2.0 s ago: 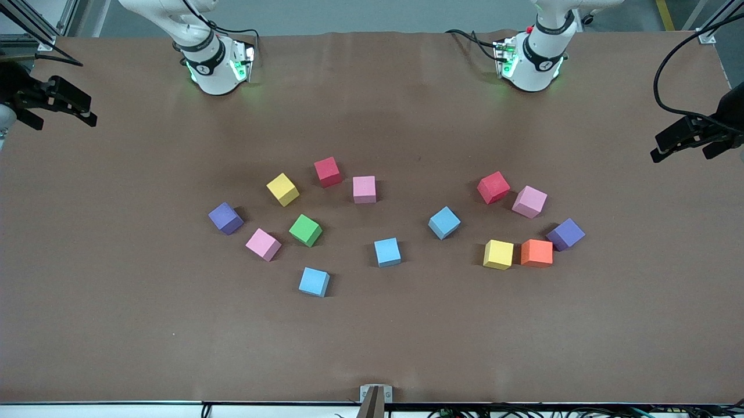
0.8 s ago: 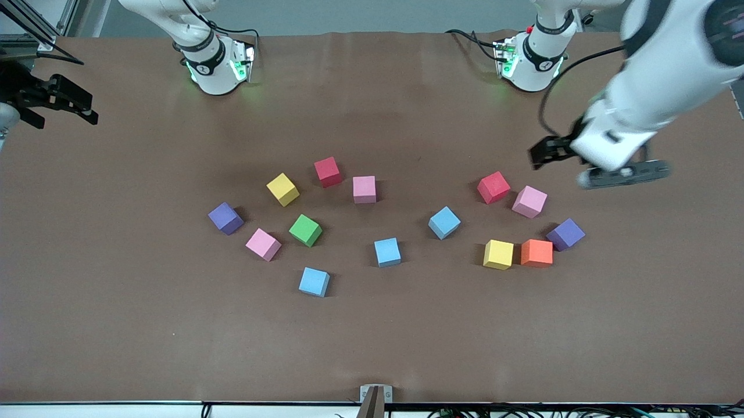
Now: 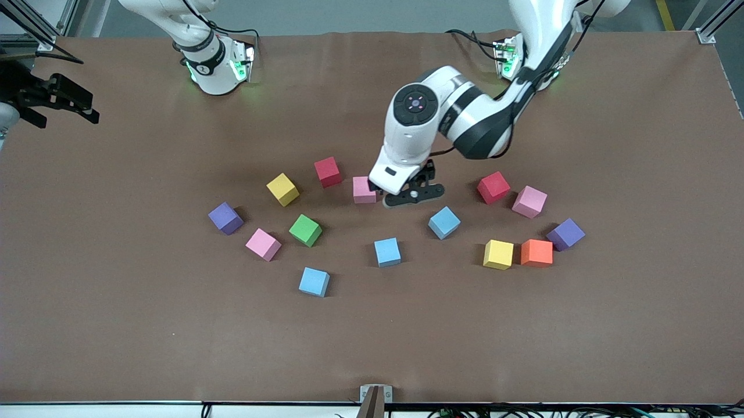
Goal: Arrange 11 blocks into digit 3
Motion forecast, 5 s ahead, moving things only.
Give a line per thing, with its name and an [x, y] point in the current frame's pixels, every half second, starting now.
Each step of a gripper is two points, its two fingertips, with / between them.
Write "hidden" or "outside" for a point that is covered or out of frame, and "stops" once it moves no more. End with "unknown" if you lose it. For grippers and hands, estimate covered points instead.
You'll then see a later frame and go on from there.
pink cube: [365, 189] [365, 189] hidden hidden hidden [358, 163] [357, 148] [358, 145] [359, 144] hidden [359, 144]
robot's left gripper: [383, 192]/[417, 185] [359, 195]/[391, 189] [351, 188]/[381, 184] [351, 191]/[374, 189] [353, 189]/[370, 188] [348, 156]/[364, 156] [348, 147]/[364, 146] [349, 143]/[365, 143] [347, 143]/[371, 143] [357, 162]/[389, 163] [391, 224]/[423, 222]
robot's right gripper: [48, 124]/[96, 119] [47, 124]/[96, 119] [40, 126]/[90, 122] [43, 161]/[91, 159] [58, 189]/[103, 187] [74, 189]/[117, 193] [120, 182]/[160, 188] [166, 170]/[202, 186] [225, 177]/[251, 200] [259, 171]/[272, 200] [293, 163]/[301, 192]

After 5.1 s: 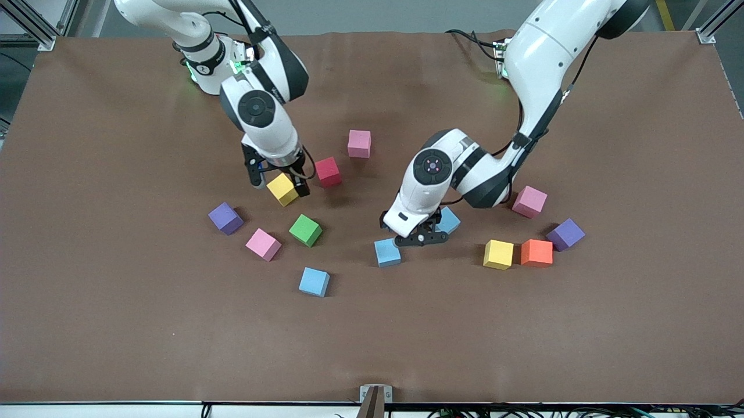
red cube: [328, 172] [328, 172] [328, 172] [328, 172] [327, 172] [323, 168] [321, 158] [329, 149] [333, 146] stops
light blue cube: [387, 252] [387, 252] [387, 252] hidden hidden [389, 258] [389, 259] hidden hidden [386, 153] [386, 155]
robot's left gripper: [391, 229]/[423, 226] [377, 240]/[408, 234] [374, 249]/[404, 242] [370, 253]/[401, 246] [371, 258]/[401, 251] [381, 262]/[399, 257] [383, 254]/[401, 247] [387, 211]/[405, 205] [388, 183]/[405, 178] [381, 165]/[396, 158] [384, 164]/[396, 152]
robot's right gripper: [297, 163]/[305, 191] [315, 158]/[325, 184] [319, 156]/[330, 181] [321, 156]/[331, 180] [323, 163]/[329, 177] [319, 162]/[324, 175] [319, 149]/[321, 163] [327, 137]/[328, 151] stops

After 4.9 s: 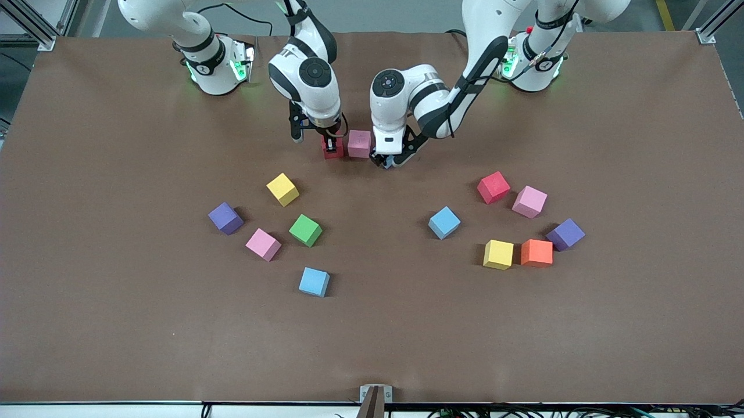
robot's left gripper: [384, 164]/[396, 152] [390, 166]/[395, 151] [397, 163]/[397, 147] [394, 157]/[394, 142] [391, 154]/[391, 139] [387, 155]/[388, 139] [387, 155]/[387, 137] [388, 157]/[388, 132] [386, 146]/[388, 120] [397, 172]/[405, 145] [415, 199]/[433, 174]

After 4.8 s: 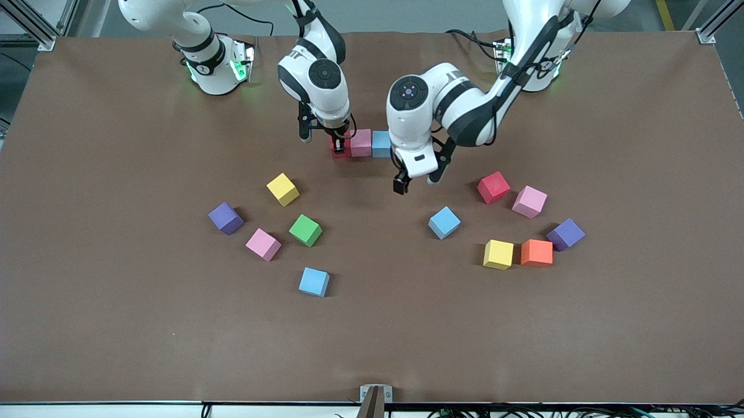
robot's left gripper: [405, 191]/[418, 164] [429, 214]/[450, 190] [430, 235]/[450, 213] [435, 237]/[454, 215] [440, 233]/[458, 210] [439, 231]/[458, 208] [436, 231]/[455, 211] [440, 233]/[457, 216] [442, 233]/[453, 221] stops
robot's right gripper: [340, 136]/[341, 150] [337, 130]/[339, 156] [335, 129]/[338, 154] [332, 126]/[335, 153] [314, 131]/[321, 159] [281, 158]/[293, 185] [264, 172]/[284, 192] [263, 174]/[284, 193] [266, 181]/[286, 199] stops

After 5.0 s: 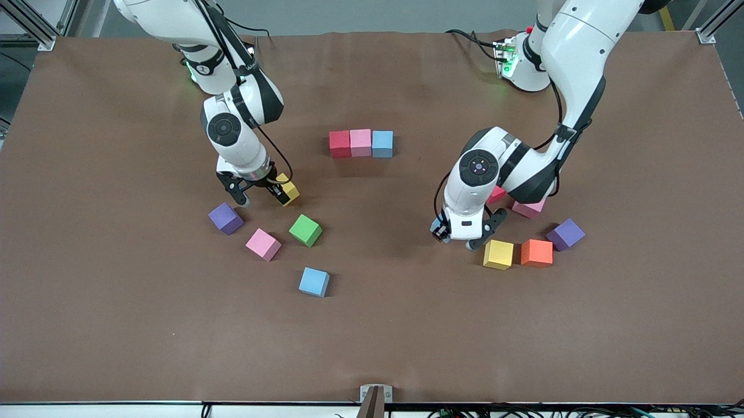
yellow cube: [282, 189] [287, 189] [300, 186] [321, 182] [328, 180] [334, 174] [338, 169] stops
robot's right gripper: [269, 182]/[284, 200] [273, 186]/[283, 199] [290, 183]/[301, 193] [313, 183]/[327, 189] [317, 183]/[333, 184] [324, 176]/[341, 176] [329, 172]/[345, 171] stops

